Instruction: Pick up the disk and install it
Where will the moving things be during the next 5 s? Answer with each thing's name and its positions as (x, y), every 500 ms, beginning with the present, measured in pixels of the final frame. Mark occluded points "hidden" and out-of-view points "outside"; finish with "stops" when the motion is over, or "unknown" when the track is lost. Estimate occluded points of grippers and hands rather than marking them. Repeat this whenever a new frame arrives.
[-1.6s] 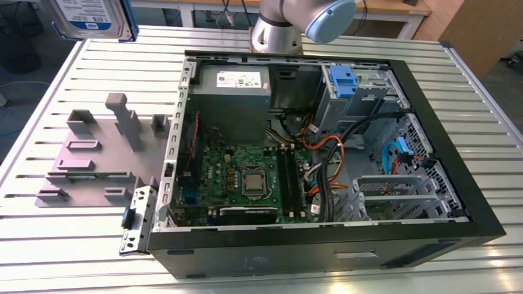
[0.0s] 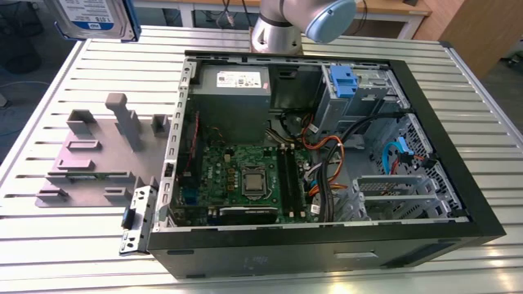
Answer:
hard drive in blue caddy: (94, 18) (95, 18) (96, 18) (97, 18) (98, 18) (99, 18) (100, 18) stops

